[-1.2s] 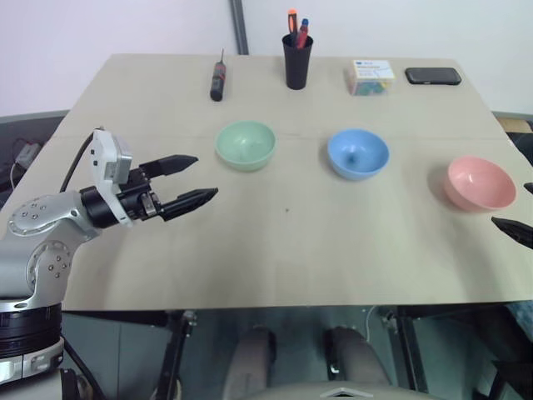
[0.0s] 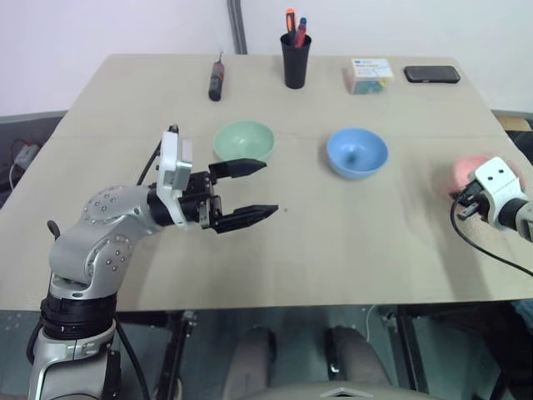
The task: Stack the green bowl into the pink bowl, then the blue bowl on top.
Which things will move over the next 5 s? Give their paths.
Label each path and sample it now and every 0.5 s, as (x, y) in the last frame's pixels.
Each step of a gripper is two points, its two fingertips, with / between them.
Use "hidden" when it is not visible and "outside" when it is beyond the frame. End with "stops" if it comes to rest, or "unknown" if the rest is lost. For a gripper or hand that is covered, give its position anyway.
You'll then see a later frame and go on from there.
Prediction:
pink bowl: (485, 182) (446, 187) (398, 202) (378, 208) (384, 208) (379, 208) (377, 208) (380, 206) (377, 206) stops
green bowl: (245, 146) (247, 145) (250, 144) (250, 143) (310, 138) (379, 191) (388, 206) (386, 203) (381, 202) stops
blue bowl: (357, 154) (360, 154) (363, 154) (365, 154) (369, 154) (359, 153) stops
left gripper: (266, 164)/(279, 207) (254, 153)/(267, 189) (239, 139)/(253, 167) (247, 149)/(257, 170) (304, 160)/(311, 175) (371, 190)/(361, 214) (362, 173)/(351, 194) (342, 148)/(334, 162) (346, 153)/(336, 171) (348, 158)/(337, 178) (347, 158)/(338, 180)
right gripper: (469, 181)/(455, 195) (428, 178)/(410, 199) (385, 172)/(364, 206) (366, 159)/(340, 197) (416, 180)/(383, 214) (460, 198)/(415, 227) (445, 189)/(401, 218) (416, 180)/(376, 208) (425, 172)/(380, 200) (437, 169)/(386, 198) (455, 185)/(404, 214)

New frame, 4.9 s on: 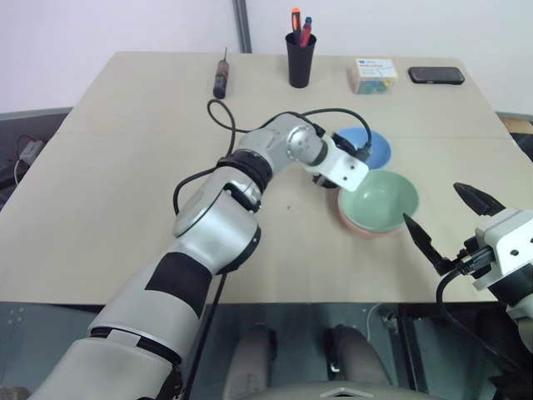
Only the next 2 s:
blue bowl: (361, 152) (367, 144) (371, 175) (379, 204) (382, 204)
left gripper: (346, 158)/(336, 182) (351, 158)/(342, 173) (363, 173)/(349, 192) (364, 186)/(349, 212) (287, 177)/(297, 210)
right gripper: (454, 184)/(403, 212) (461, 190)/(409, 218) (479, 201)/(424, 229) (494, 212)/(440, 240) (485, 212)/(446, 241)

